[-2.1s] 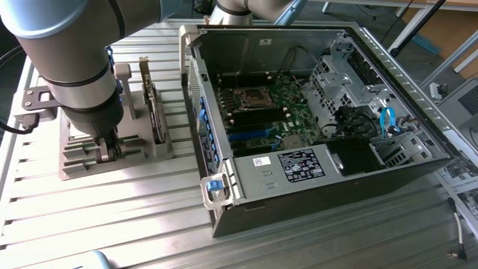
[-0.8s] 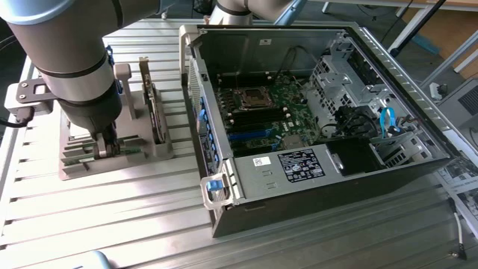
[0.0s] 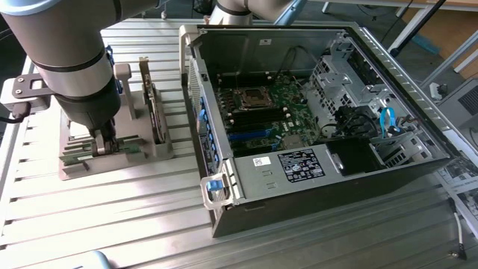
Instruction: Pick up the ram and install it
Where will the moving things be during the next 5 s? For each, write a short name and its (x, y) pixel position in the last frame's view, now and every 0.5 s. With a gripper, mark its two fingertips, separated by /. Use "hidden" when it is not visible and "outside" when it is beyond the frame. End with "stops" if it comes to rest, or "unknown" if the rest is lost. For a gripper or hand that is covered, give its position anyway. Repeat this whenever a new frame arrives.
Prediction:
green RAM stick: (100, 152) (99, 151) (99, 149) (98, 148) (97, 146) (96, 146) (95, 145) (94, 144) (94, 143) stops
robot gripper: (114, 150)/(113, 147) (113, 148)/(112, 145) (112, 147)/(111, 144) (111, 145)/(111, 142) (111, 144)/(110, 141) (110, 143)/(109, 140) (110, 142)/(109, 139) (109, 141)/(108, 138) (109, 140)/(108, 137) stops

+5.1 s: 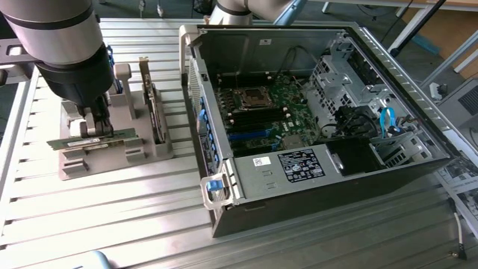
green RAM stick: (92, 139) (91, 137) (90, 135) (89, 133) (88, 130) (85, 126) (83, 120) (81, 116) (78, 111) (75, 106) (72, 100)
robot gripper: (107, 137)/(106, 134) (106, 134)/(105, 131) (105, 132)/(104, 129) (104, 130)/(103, 127) (103, 127)/(103, 124) (101, 123)/(101, 120) (99, 117)/(99, 114) (97, 112)/(97, 109) (96, 108)/(95, 105) (93, 102)/(93, 99) (91, 96)/(90, 93)

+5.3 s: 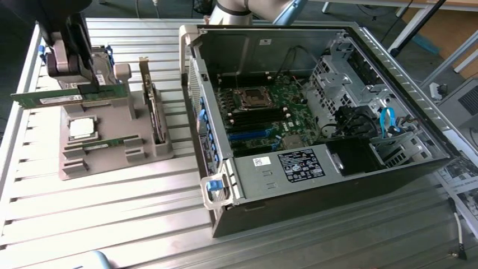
green RAM stick: (70, 96) (67, 91) (65, 86) (68, 84) (74, 83) (82, 83) (92, 82) (103, 82) (115, 81) (128, 81) (141, 81)
robot gripper: (89, 92)/(88, 89) (87, 87)/(86, 84) (85, 81)/(84, 78) (88, 79)/(88, 76) (94, 79)/(94, 76) (101, 78)/(101, 75) (111, 78)/(111, 75) (121, 78)/(121, 75) (134, 77)/(134, 74) (146, 76)/(146, 73) (160, 76)/(159, 73)

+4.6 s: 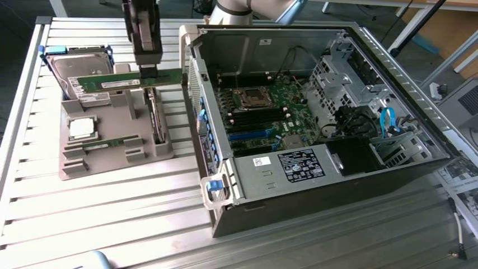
green RAM stick: (131, 81) (143, 80) (154, 80) (164, 79) (172, 79) (183, 79) (193, 78) (201, 78) (210, 78) (219, 77) (229, 77)
robot gripper: (149, 76)/(149, 73) (162, 76)/(161, 73) (172, 75)/(171, 72) (181, 75)/(181, 72) (190, 75)/(189, 72) (201, 75)/(200, 72) (211, 75)/(210, 72) (219, 75)/(218, 72) (228, 74)/(227, 71) (237, 74)/(236, 71) (246, 73)/(246, 70)

